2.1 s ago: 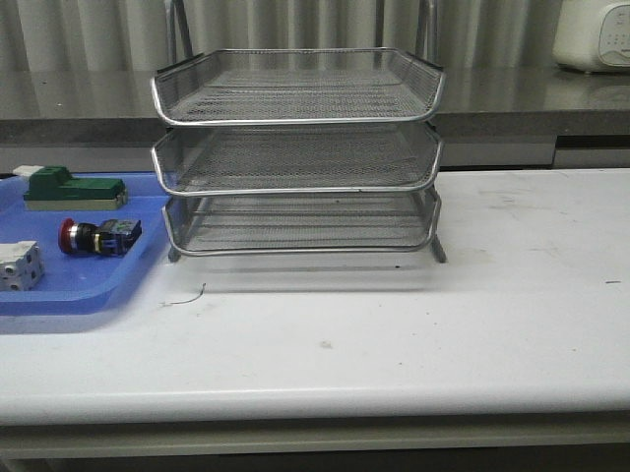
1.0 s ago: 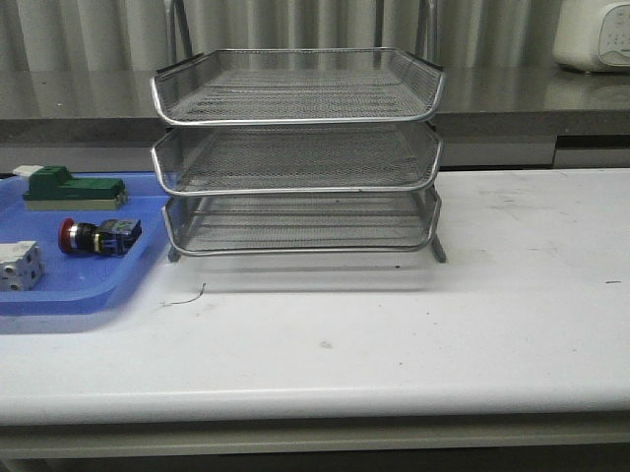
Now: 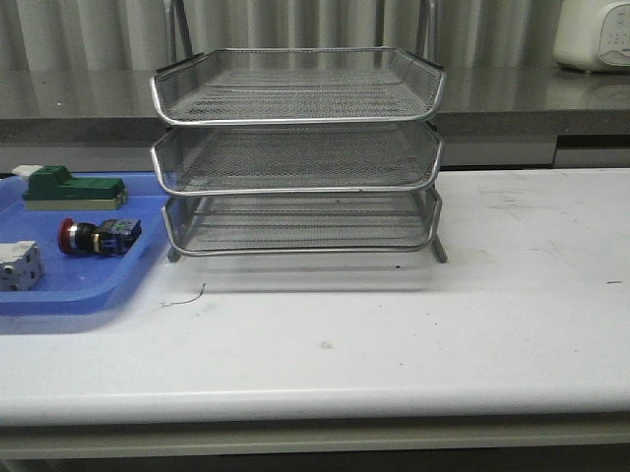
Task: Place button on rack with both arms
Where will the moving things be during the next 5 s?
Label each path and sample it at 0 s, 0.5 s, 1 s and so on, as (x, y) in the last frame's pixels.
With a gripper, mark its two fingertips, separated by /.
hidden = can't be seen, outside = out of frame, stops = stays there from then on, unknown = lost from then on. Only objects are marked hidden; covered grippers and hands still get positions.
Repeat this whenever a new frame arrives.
silver mesh rack tray: (297, 159) (297, 159) (297, 159) (297, 159) (297, 159) (297, 159) (297, 159) (296, 159) (295, 159) (294, 161) (291, 171)
robot's right gripper: outside outside outside outside (499, 171)/(556, 203) (439, 144)/(473, 184) (416, 139)/(438, 168) (410, 154)/(425, 176) (414, 165)/(421, 174) (412, 167)/(418, 176) (423, 188)/(431, 198)

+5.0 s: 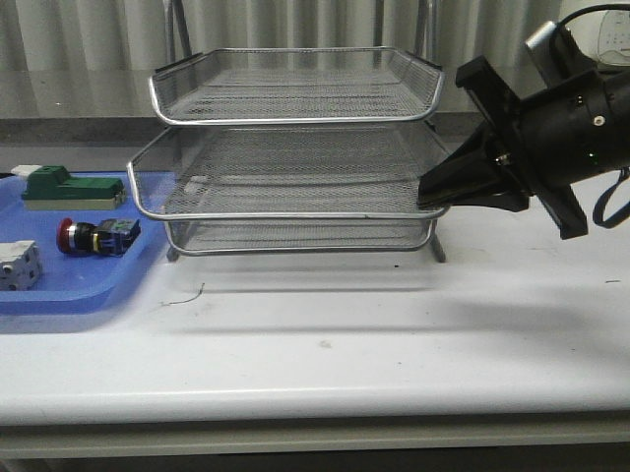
silver mesh rack tray: (291, 171) (289, 192) (289, 213) (286, 229) stops
robot's left gripper: outside outside outside outside outside outside outside outside outside outside outside/(20, 162)
robot's right gripper: (423, 188)/(431, 198) (446, 223)/(454, 234) (467, 250)/(476, 263) (464, 187)/(503, 240) (534, 78)/(563, 101) (590, 23)/(590, 23) outside outside stops

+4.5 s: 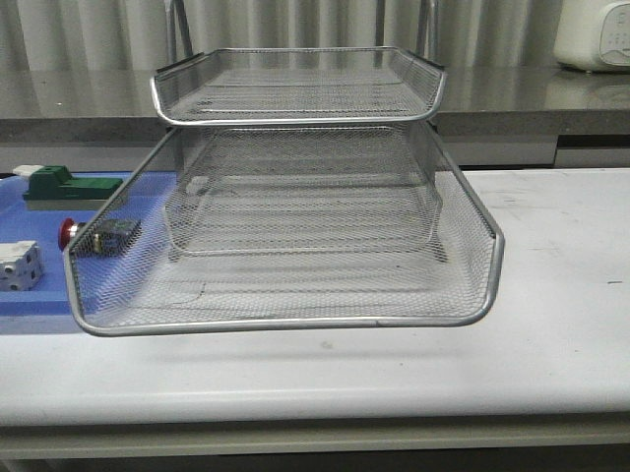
red push button switch: (99, 237) (99, 237) (99, 237) (99, 237) (98, 238) (94, 241) (70, 200) (29, 133) (52, 34) (223, 36) (292, 129)
robot's left gripper: outside outside/(20, 162) (44, 213)/(75, 233) (82, 231)/(110, 254) (93, 245)/(119, 266) (101, 251)/(115, 261) (94, 246)/(106, 255) (28, 158)/(42, 165) (34, 31)/(50, 34) (261, 35)/(275, 37) (315, 174)/(331, 184)

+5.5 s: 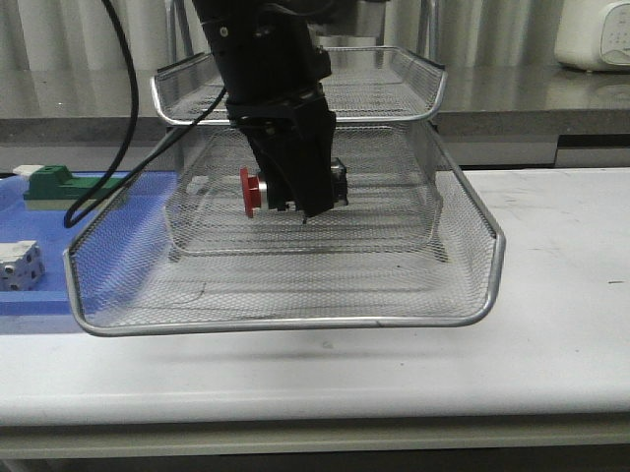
red push button switch: (294, 189) (287, 204) (282, 207) stops
robot's left gripper: (310, 198)/(326, 211) (304, 194)/(326, 211) (296, 198)/(317, 216) (294, 146)/(301, 151) (233, 94)/(233, 94) outside outside stops
robot's right gripper: outside outside outside outside outside outside outside outside outside outside (386, 138)/(386, 138)

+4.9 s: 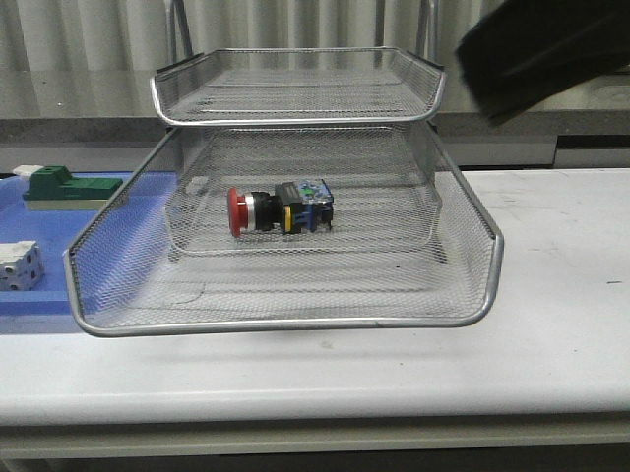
red push button switch: (282, 207) (282, 207) (282, 206) (284, 192) (289, 160) (291, 146) (293, 140) stops
silver mesh rack tray: (286, 229) (286, 229) (287, 228) (289, 212) (294, 179) (297, 166) (298, 156) stops
robot's right gripper: (455, 78)/(455, 78) (244, 370)/(245, 370) (260, 395)/(260, 395) (273, 344)/(273, 344) (304, 263)/(304, 263) (282, 244)/(282, 244) (290, 211)/(290, 211) (274, 190)/(274, 190) (587, 77)/(587, 77) outside outside

